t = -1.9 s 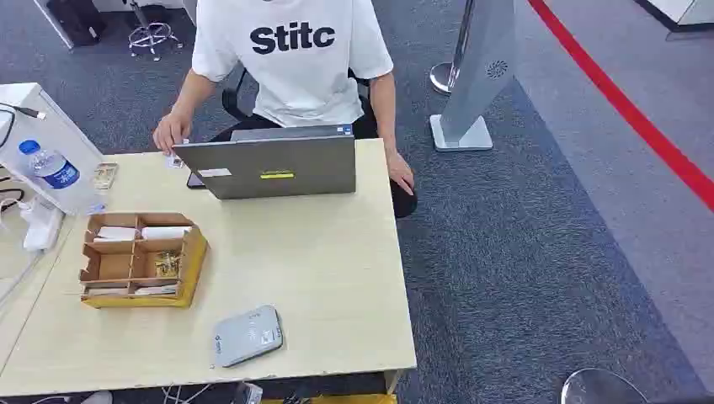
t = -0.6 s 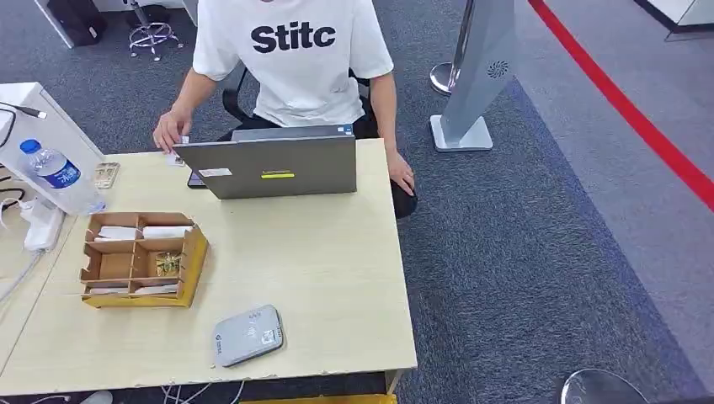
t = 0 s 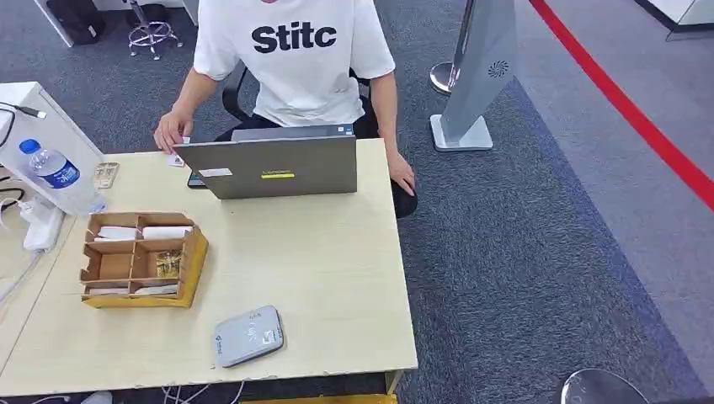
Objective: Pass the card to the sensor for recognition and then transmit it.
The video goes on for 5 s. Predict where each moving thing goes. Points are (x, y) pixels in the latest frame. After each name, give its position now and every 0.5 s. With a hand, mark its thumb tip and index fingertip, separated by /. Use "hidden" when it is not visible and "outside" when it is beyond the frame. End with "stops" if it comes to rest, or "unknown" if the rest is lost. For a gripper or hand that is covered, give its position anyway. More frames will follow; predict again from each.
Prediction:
white printed card: (178, 152) (175, 148) (163, 132) (149, 118) (122, 161) (98, 179) (98, 187) (120, 232) (125, 255) (147, 321) (164, 333)
robot hand: outside outside outside outside outside (94, 191)/(72, 150) (98, 194)/(83, 178) (120, 237)/(108, 226) (124, 261)/(112, 251) (148, 324)/(135, 315) (166, 340)/(151, 327)
human hand on the left: (185, 136)/(177, 145) (182, 132)/(174, 141) (169, 117)/(161, 125) (156, 106)/(147, 111) (139, 152)/(126, 155) (135, 174)/(109, 171) (162, 164)/(152, 167) (203, 140)/(188, 168) (202, 140)/(187, 172) (206, 142)/(191, 181) (206, 142)/(192, 182)
human hand on the right: (388, 181)/(412, 194) (388, 181)/(413, 195) (388, 181)/(413, 196) (389, 182)/(413, 196) (388, 182)/(411, 196) (387, 182)/(411, 195) (387, 182)/(411, 196) (389, 185)/(413, 199) (390, 194)/(414, 202) (392, 199)/(416, 203) (392, 200)/(415, 203)

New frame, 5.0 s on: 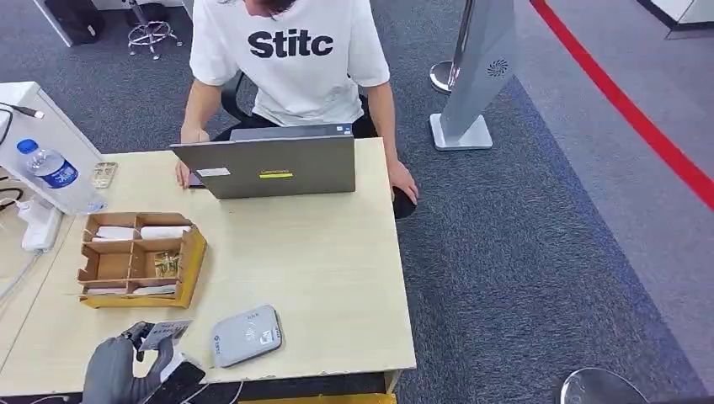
white printed card: (164, 334) (170, 327) (187, 318) (205, 312) (215, 320) (181, 300) (97, 246) (62, 219) (76, 196) (102, 152) (104, 173)
robot hand: (165, 340)/(151, 327) (171, 334)/(158, 321) (189, 324)/(175, 311) (207, 319)/(193, 305) (216, 327)/(203, 313) (182, 307)/(168, 295) (98, 253)/(83, 243) (62, 231)/(45, 217) (71, 228)/(52, 206) (90, 236)/(40, 170) (136, 250)/(100, 181)
human hand on the left: (206, 142)/(192, 182) (205, 142)/(190, 180) (203, 142)/(189, 175) (207, 142)/(191, 171) (213, 142)/(195, 172) (209, 142)/(193, 171) (167, 158)/(143, 171) (114, 208)/(78, 208) (95, 185)/(80, 189) (110, 140)/(102, 148) (140, 160)/(129, 169)

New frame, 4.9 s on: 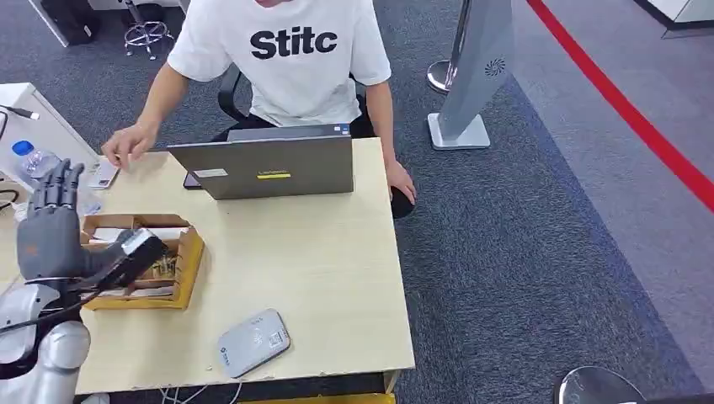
robot hand: (126, 234)/(80, 165) (176, 310)/(178, 243) (182, 341)/(200, 277) (158, 327)/(160, 264) (145, 324)/(136, 261) (143, 326)/(134, 263) (142, 314)/(130, 252) (143, 310)/(131, 249) (154, 312)/(145, 251) (156, 311)/(148, 251) (150, 297)/(148, 276)
human hand on the left: (133, 157)/(123, 166) (168, 169)/(156, 178) (185, 172)/(172, 182) (186, 172)/(175, 184) (191, 169)/(182, 183) (194, 169)/(185, 184) (184, 154)/(174, 176) (188, 144)/(178, 171) (190, 143)/(180, 170) stops

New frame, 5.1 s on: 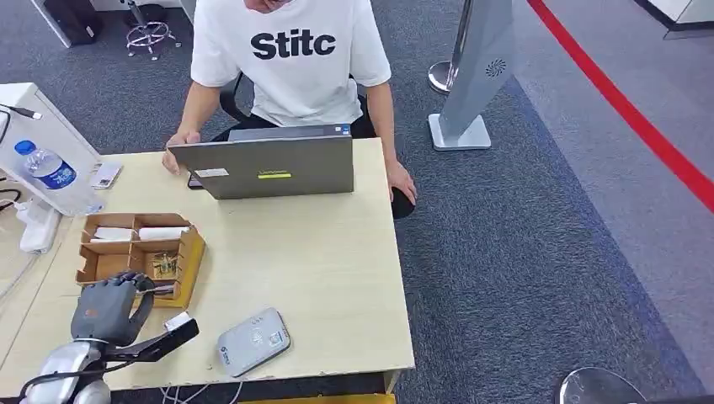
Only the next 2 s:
thin beige card: (154, 289) (152, 282) (111, 250) (81, 233) (74, 235)
robot hand: (148, 294)/(148, 282) (142, 287)/(142, 276) (106, 256)/(105, 246) (79, 239)/(76, 228) (70, 240)/(67, 229)
human hand on the left: (193, 142)/(181, 171) (193, 142)/(182, 172) (163, 159)/(139, 175) (124, 193)/(94, 197) (93, 229)/(66, 227)

